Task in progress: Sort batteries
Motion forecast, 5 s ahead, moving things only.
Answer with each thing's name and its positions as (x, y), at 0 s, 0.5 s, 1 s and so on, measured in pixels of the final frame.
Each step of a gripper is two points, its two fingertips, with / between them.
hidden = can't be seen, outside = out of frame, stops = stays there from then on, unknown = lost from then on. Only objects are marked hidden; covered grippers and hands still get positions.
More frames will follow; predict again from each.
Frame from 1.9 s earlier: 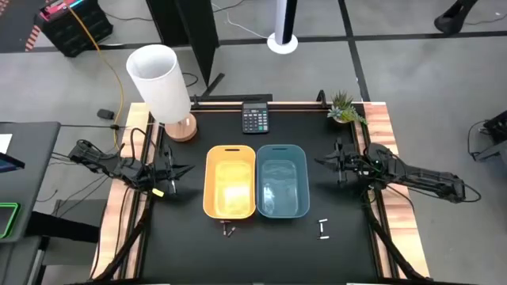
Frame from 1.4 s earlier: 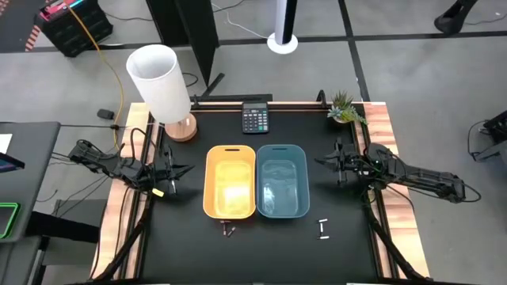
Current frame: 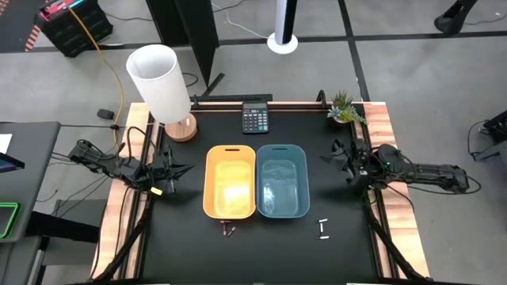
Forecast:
silver battery: (323, 221) (323, 221) (323, 221) (323, 221) hidden hidden hidden hidden (322, 219) (325, 212) (327, 205)
right gripper: (319, 156)/(319, 158) (322, 169)/(322, 171) (321, 194)/(323, 197) (320, 212)/(323, 220) (319, 216)/(322, 225) (320, 218)/(322, 224) (321, 219)/(322, 223) (321, 219)/(322, 223) (320, 217)/(322, 221) (322, 210)/(323, 214) (324, 203)/(325, 207)

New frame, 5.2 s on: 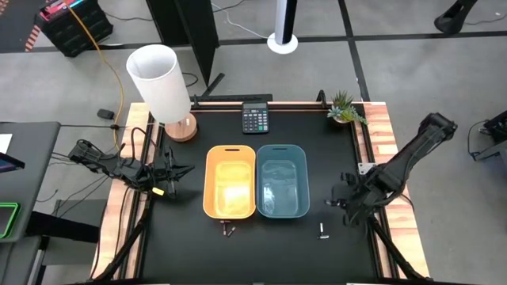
silver battery: (328, 202) (309, 201) (282, 203) (274, 201) (270, 199) (265, 196) stops
right gripper: (325, 200)/(326, 204) (314, 188)/(315, 191) (306, 179)/(306, 181) (310, 189)/(311, 193) (315, 203)/(318, 209) (321, 217)/(325, 225) (317, 223)/(324, 230) stops

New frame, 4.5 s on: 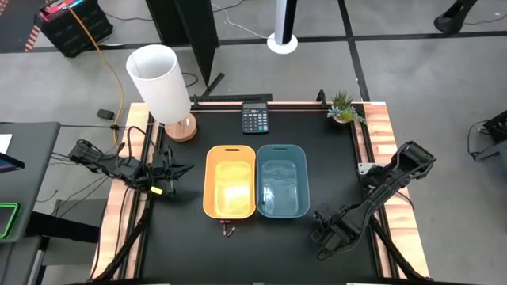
silver battery: hidden hidden hidden hidden hidden hidden hidden hidden hidden (316, 212) (300, 198)
right gripper: (317, 226)/(325, 230) (317, 226)/(325, 229) (317, 226)/(324, 229) (318, 226)/(324, 229) (318, 226)/(324, 229) (318, 226)/(323, 229) (318, 226)/(323, 229) (318, 225)/(322, 227) (319, 221)/(322, 224) (314, 209)/(316, 214) (300, 195)/(300, 200)

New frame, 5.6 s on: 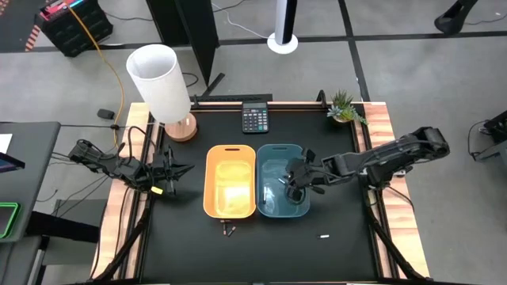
silver battery: (282, 181) (285, 177) (288, 173) (289, 172) (290, 171) (291, 170) (291, 170) (291, 170) (291, 170) (291, 170) hidden
silver battery: (324, 236) (324, 236) (324, 236) hidden hidden hidden hidden hidden (298, 205) (284, 178) hidden
right gripper: (284, 177)/(282, 183) (305, 192)/(305, 202) (326, 207)/(327, 221) (324, 218)/(326, 229) (322, 228)/(325, 237) (320, 233)/(322, 240) (318, 234)/(320, 240) (313, 229)/(314, 234) (297, 203)/(297, 206) (282, 175)/(283, 180) (276, 166)/(278, 176)

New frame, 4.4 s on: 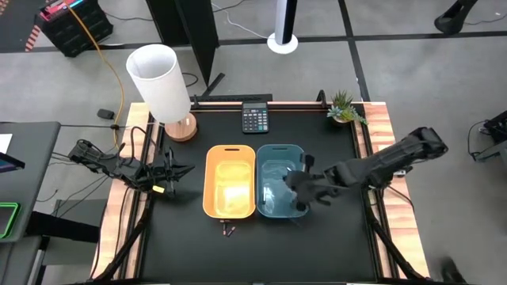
left gripper: (195, 165)/(195, 166) (196, 166)/(196, 167) (196, 167)/(195, 170) (196, 172)/(196, 178) (201, 179)/(201, 186) (205, 209)/(210, 218) (210, 231)/(217, 242) (215, 224)/(223, 234) (217, 221)/(225, 232) (219, 218)/(226, 229) (221, 215)/(227, 226)
right gripper: (283, 177)/(284, 180) (278, 168)/(279, 177) (282, 162)/(281, 174) (291, 165)/(289, 176) (296, 171)/(294, 182) (299, 173)/(296, 183) (301, 175)/(299, 185) stops

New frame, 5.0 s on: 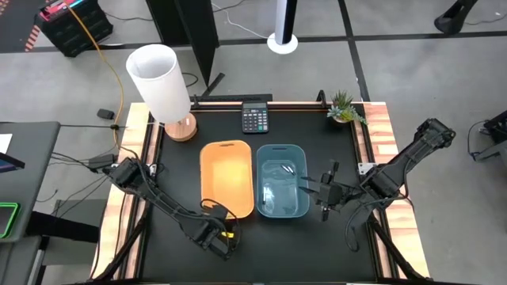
left gripper: (221, 215)/(227, 226) (223, 217)/(227, 223) (223, 216)/(227, 221) (224, 216)/(227, 222) (225, 222)/(228, 226) (224, 224)/(227, 229) (223, 212)/(227, 217) (236, 187)/(237, 191) (240, 178)/(239, 182) (232, 175)/(231, 180) (231, 170)/(229, 181)
right gripper: (300, 177)/(299, 187) (300, 177)/(299, 187) (300, 177)/(299, 187) (300, 177)/(299, 187) (300, 177)/(299, 187) (300, 177)/(299, 187) (301, 182)/(299, 192) (307, 197)/(307, 207) (310, 206)/(312, 217) stops

